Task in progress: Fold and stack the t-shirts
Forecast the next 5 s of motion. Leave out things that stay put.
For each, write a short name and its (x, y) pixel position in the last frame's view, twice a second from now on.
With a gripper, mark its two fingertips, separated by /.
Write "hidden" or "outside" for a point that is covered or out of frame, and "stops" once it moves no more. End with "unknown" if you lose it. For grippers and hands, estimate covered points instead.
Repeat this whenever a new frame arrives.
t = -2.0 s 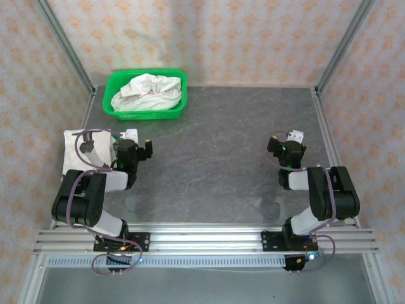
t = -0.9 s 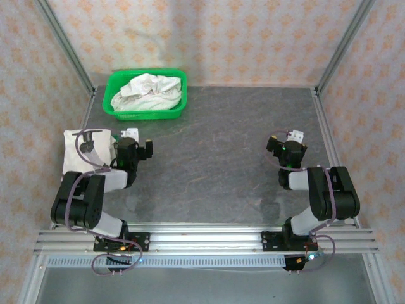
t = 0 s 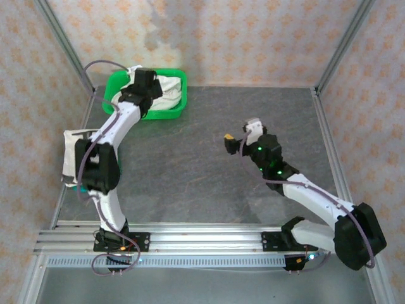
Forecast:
white t-shirt: (148, 93) (148, 93) (148, 93) (147, 92) (165, 81) (181, 92) (191, 122) (200, 147) stops
green plastic basket: (145, 94) (145, 94) (145, 94) (145, 94) (145, 94) (144, 94) (142, 93) (137, 93) (123, 94) stops
robot's left gripper: (129, 92)/(151, 86) (140, 99)/(159, 93) (147, 106)/(155, 102) (152, 96)/(153, 96) (152, 45)/(152, 45) (179, 69)/(193, 68) (194, 92)/(207, 93) (184, 108)/(195, 108) (169, 105)/(180, 103) (161, 102)/(179, 98) (144, 142)/(164, 133)
robot's right gripper: (229, 135)/(251, 127) (194, 145)/(213, 130) (196, 145)/(215, 131) (197, 143)/(217, 130) (197, 143)/(217, 131) (199, 144)/(219, 133) (197, 146)/(217, 136) (198, 146)/(218, 136) (199, 145)/(220, 136) (215, 141)/(236, 142) (222, 140)/(222, 140)

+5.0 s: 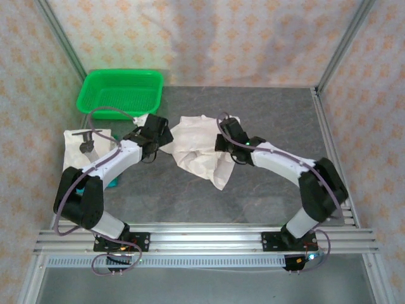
white t-shirt: (200, 147) (214, 151) (214, 152) (215, 138) (217, 121) (219, 145) (215, 152) (214, 152) (220, 144) (227, 134) (229, 125)
robot's left gripper: (143, 142)/(164, 133) (153, 151)/(168, 139) (169, 162)/(177, 154) (172, 157)/(172, 157) (151, 90)/(151, 90) (143, 117)/(143, 117) (138, 141)/(138, 141) (138, 144)/(138, 144) (136, 144)/(136, 144) (112, 103)/(112, 103) (119, 84)/(119, 84)
robot's right gripper: (222, 140)/(222, 140) (230, 132)/(230, 132) (231, 135)/(231, 135) (232, 134)/(232, 134) (238, 97)/(239, 97) (225, 121)/(247, 117) (249, 168)/(265, 172) (255, 173)/(264, 180) (263, 161)/(264, 161) (291, 102)/(291, 102) (301, 82)/(301, 82)

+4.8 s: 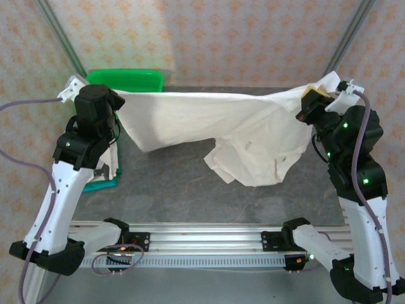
white t-shirt: (232, 129) (226, 119) (230, 92) (244, 94) (223, 133) (223, 134) (221, 135) (221, 137) (221, 140) (220, 142) (218, 144)
robot's left gripper: (104, 90)/(104, 90) (145, 86)/(145, 86) (141, 22)/(141, 22) (127, 73)/(128, 73) (145, 160)/(145, 160) (141, 161)/(141, 161) (136, 156)/(136, 156) (122, 161)/(141, 146) (158, 150)/(173, 143) (161, 157)/(174, 151) (158, 166)/(170, 157)
robot's right gripper: (308, 88)/(309, 88) (286, 87)/(286, 87) (315, 5)/(316, 5) (308, 73)/(308, 73) (265, 175)/(265, 175) (262, 178)/(262, 178) (259, 177)/(259, 177) (266, 165)/(280, 174) (283, 167)/(289, 173) (297, 166)/(297, 166) (282, 142)/(287, 148)

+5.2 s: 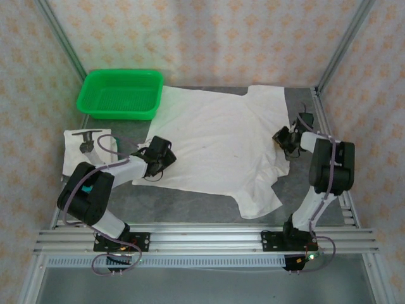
white t-shirt: (218, 144) (218, 141) (218, 141) (218, 141) (219, 142) (220, 143) (220, 143) (220, 142) (221, 139) (221, 136) (221, 136)
robot's left gripper: (157, 167)/(170, 158) (156, 168)/(169, 159) (153, 169)/(167, 160) (154, 163)/(169, 155) (154, 164)/(170, 155) (153, 163)/(168, 155) (157, 153)/(172, 145) (164, 144)/(179, 136) (165, 142)/(179, 134) (166, 138)/(181, 129) (153, 156)/(169, 146)
robot's right gripper: (275, 139)/(277, 141) (279, 121)/(283, 126) (281, 121)/(289, 130) (270, 172)/(278, 178) (273, 185)/(274, 186) (288, 199)/(290, 202) (286, 167)/(298, 181) (273, 145)/(280, 151) (274, 133)/(280, 141) (274, 126)/(284, 137) (271, 149)/(281, 157)

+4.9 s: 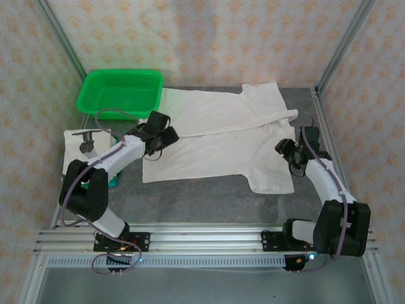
robot's left gripper: (156, 146)/(172, 136) (139, 172)/(155, 160) (135, 191)/(147, 177) (143, 194)/(150, 182) (143, 194)/(146, 188) (144, 185)/(148, 177) (143, 188)/(147, 180) (145, 185)/(145, 185) stops
robot's right gripper: (280, 148)/(289, 156) (255, 158)/(263, 163) (259, 170)/(267, 178) (262, 165)/(271, 174) (266, 172)/(276, 182) (266, 172)/(276, 182) (266, 172)/(276, 182) (281, 173)/(293, 187) (285, 194)/(293, 205) (278, 196)/(284, 207) (280, 200)/(280, 201)

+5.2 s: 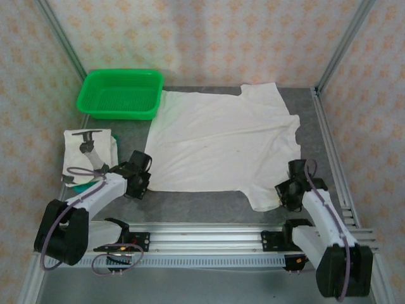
white t-shirt: (223, 144) (224, 143) (226, 140) (227, 134) (228, 139) (228, 144) (229, 141) stops
robot's left gripper: (143, 186)/(143, 186) (140, 180)/(140, 180) (145, 162)/(145, 162) (142, 152)/(142, 152) (142, 159)/(142, 159) (144, 160)/(144, 160) (146, 154)/(147, 154) (147, 149)/(147, 149) stops
robot's right gripper: (282, 198)/(282, 198) (288, 191)/(288, 192) (289, 181)/(290, 182) (298, 162)/(299, 162) (298, 200)/(298, 201) (295, 193)/(295, 194) (295, 177)/(295, 178) (296, 167)/(296, 167) (294, 156)/(295, 156) (293, 150)/(293, 150) (292, 146)/(292, 146)

